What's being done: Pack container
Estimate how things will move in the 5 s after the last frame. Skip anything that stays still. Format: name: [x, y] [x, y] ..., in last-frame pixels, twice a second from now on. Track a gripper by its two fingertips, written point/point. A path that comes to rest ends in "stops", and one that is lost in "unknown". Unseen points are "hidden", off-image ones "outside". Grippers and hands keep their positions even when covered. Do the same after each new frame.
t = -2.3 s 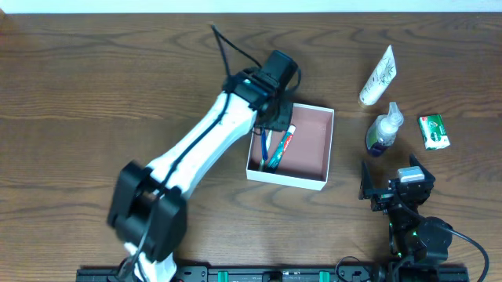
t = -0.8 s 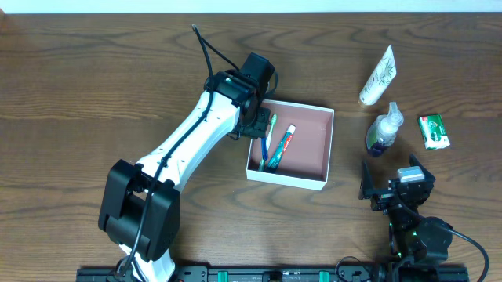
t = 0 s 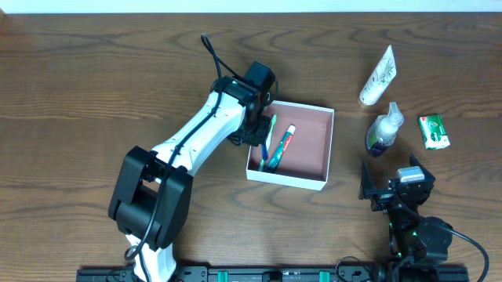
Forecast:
white box with pink interior: [291, 145] [291, 146] [294, 135] stops
robot's left gripper: [248, 136]/[255, 138] [253, 135]/[254, 136] [255, 133]/[255, 133] [254, 133]/[255, 133] [254, 133]/[256, 133] [254, 133]/[255, 133] [253, 134]/[258, 134] [253, 133]/[258, 133] [247, 133]/[264, 132] [232, 120]/[263, 118] [136, 136]/[172, 120]

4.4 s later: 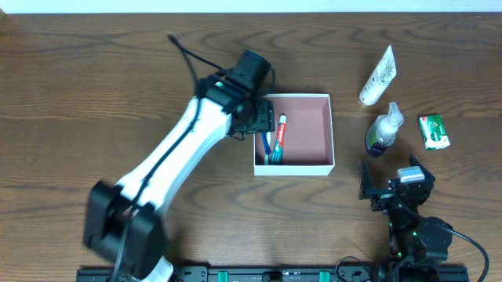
robot's left gripper: [240, 123]/[269, 121] [146, 130]/[181, 115] [113, 186]/[154, 171] [100, 236]/[145, 219] [103, 237]/[149, 222] [144, 182]/[189, 191] [151, 176]/[193, 184] [151, 160]/[193, 169] [153, 153]/[194, 162] stops

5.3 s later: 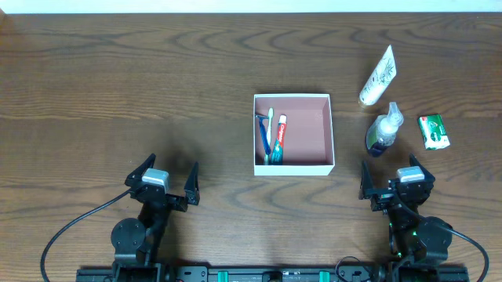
green and white soap pack: [434, 132] [434, 132] [434, 132] [434, 132] [434, 132] [434, 132] [434, 132] [434, 132] [434, 132] [433, 132] [442, 118]
robot's right gripper: [365, 163]/[408, 156] [349, 167]/[394, 146] [387, 156]/[452, 134] [461, 85]/outside [450, 83]/[498, 83] [433, 109]/[471, 109] [421, 131]/[457, 131] [413, 147]/[447, 147] [415, 138]/[450, 137] [416, 133]/[445, 133] [421, 133]/[437, 134]

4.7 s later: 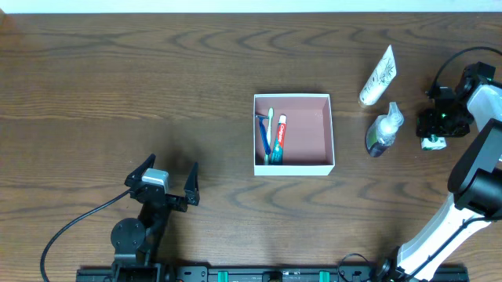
green and white soap pack: [433, 132] [449, 109] [463, 73] [395, 54] [341, 59] [320, 80] [311, 102] [304, 121] [299, 127] stops
robot's right gripper: [419, 133]/[439, 133] [426, 129]/[442, 130] [455, 71]/[474, 74] [380, 46]/[399, 45] [316, 57]/[336, 53] [312, 87]/[330, 88] [303, 103]/[322, 104] [292, 122]/[310, 123] [292, 133]/[309, 134] [290, 134]/[306, 135] [287, 130]/[303, 131]

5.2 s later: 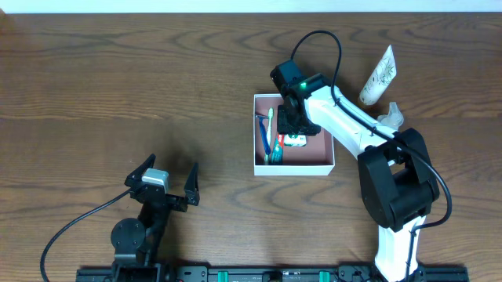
robot's right gripper: [287, 129]/[303, 130] [286, 128]/[303, 129] [284, 128]/[305, 129] [283, 127]/[304, 128] [307, 85]/[335, 87] [393, 87]/[430, 95] [403, 114]/[449, 120] [387, 110]/[426, 112] [382, 113]/[410, 115] [387, 113]/[402, 114] [386, 117]/[404, 118]

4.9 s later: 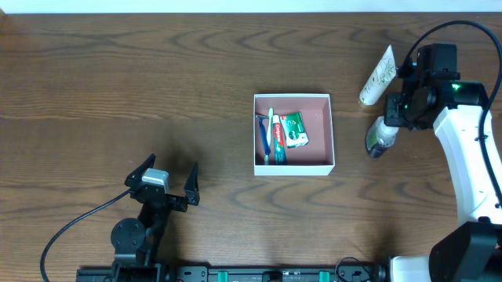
clear pump bottle with dark liquid: [384, 132] [384, 132] [384, 132] [382, 128] [381, 123] [379, 118] [344, 106] [324, 107] stops
robot's right gripper: [387, 114]/[402, 115] [385, 117]/[405, 118] [385, 119]/[401, 120] [388, 122]/[399, 122] [396, 114]/[407, 115] [388, 103]/[399, 103] [353, 92]/[363, 91] [330, 92]/[341, 92] [325, 94]/[335, 95] [326, 89]/[336, 90] [323, 91]/[333, 91]

